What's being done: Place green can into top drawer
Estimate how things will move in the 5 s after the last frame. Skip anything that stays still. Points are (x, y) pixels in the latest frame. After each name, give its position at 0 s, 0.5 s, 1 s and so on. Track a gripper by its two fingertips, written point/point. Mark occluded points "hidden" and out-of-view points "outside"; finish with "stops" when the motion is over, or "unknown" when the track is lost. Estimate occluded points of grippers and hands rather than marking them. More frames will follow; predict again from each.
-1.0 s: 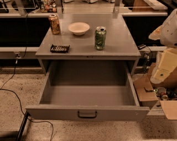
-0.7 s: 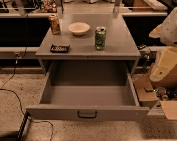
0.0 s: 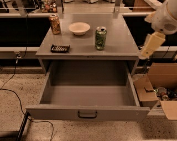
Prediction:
robot gripper with yellow fingers: (142, 57)/(145, 20) (137, 49)/(144, 12) (135, 46)/(143, 10) (126, 44)/(138, 10) (116, 42)/(133, 12) (111, 42)/(128, 18) (106, 42)/(122, 21) (102, 42)/(117, 23) (98, 42)/(111, 25) (94, 38)/(103, 27) (94, 35)/(102, 26)

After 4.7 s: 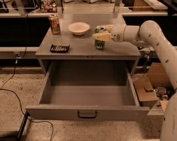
green soda can: (100, 37) (102, 36) (104, 38) (107, 41) (109, 50) (110, 59) (111, 62) (109, 68) (107, 74) (105, 80) (105, 84)
robot gripper with yellow fingers: (93, 36)/(101, 27) (95, 34)/(102, 26) (97, 36)/(105, 27) (99, 39)/(108, 30) (102, 49)/(110, 38) (103, 59)/(110, 48) (104, 63)/(111, 51) (102, 69)/(107, 58) (101, 76)/(104, 65) (100, 82)/(102, 71) (100, 86)/(102, 74)

